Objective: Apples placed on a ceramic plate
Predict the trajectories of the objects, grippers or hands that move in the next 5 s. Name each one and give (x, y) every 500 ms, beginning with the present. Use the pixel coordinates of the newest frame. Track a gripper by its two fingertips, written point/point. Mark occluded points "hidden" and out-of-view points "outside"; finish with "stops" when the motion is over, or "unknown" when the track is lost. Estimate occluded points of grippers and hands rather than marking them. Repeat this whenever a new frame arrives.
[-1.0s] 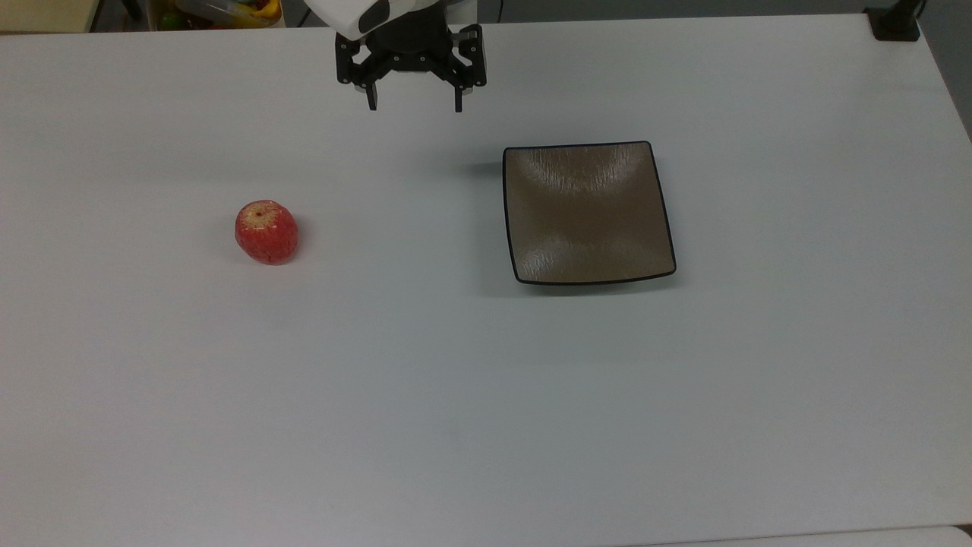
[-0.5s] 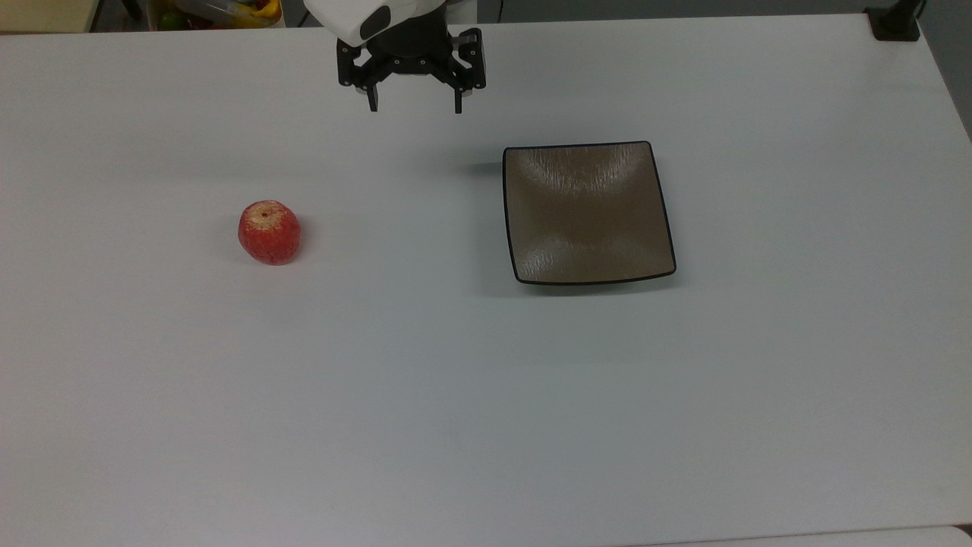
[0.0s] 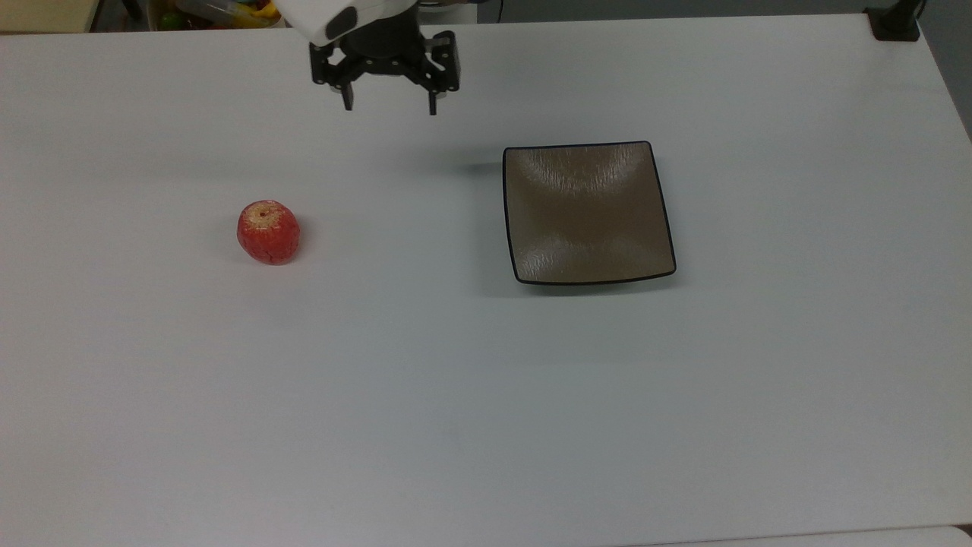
red apple: (269, 232) (269, 232) (269, 232) (269, 232) (263, 233) (261, 232) (361, 225) (506, 201) (575, 193) (587, 211) (591, 211)
gripper: (353, 104)/(429, 109) (258, 124)/(332, 137) (219, 160)/(291, 175) (222, 199)/(291, 213) (230, 224)/(284, 233) (227, 224)/(280, 233) (318, 219)/(372, 232) (485, 189)/(540, 195) (554, 183)/(607, 185) (551, 182)/(619, 184) (510, 177)/(580, 183)

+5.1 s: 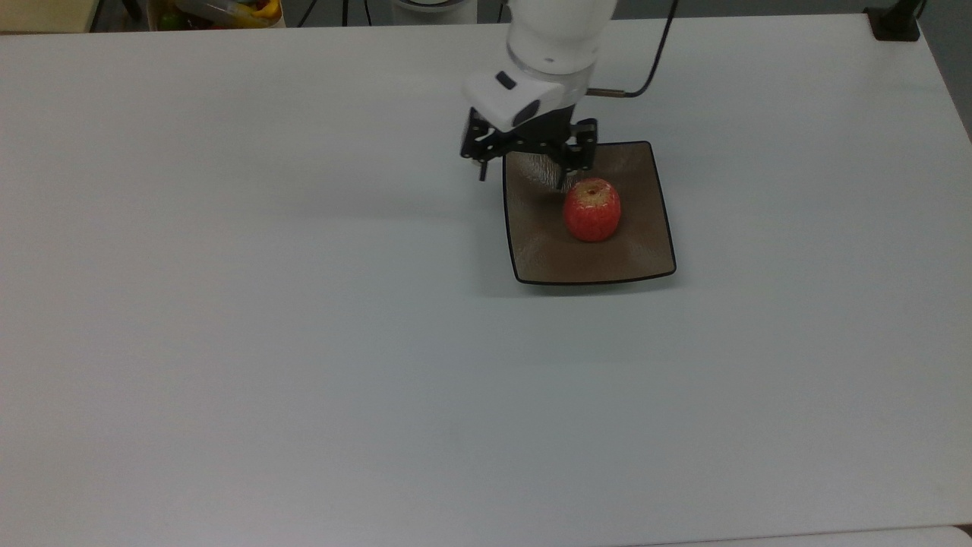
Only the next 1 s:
gripper: (486, 176)/(556, 184) (378, 136)/(452, 139) (358, 114)/(434, 116)

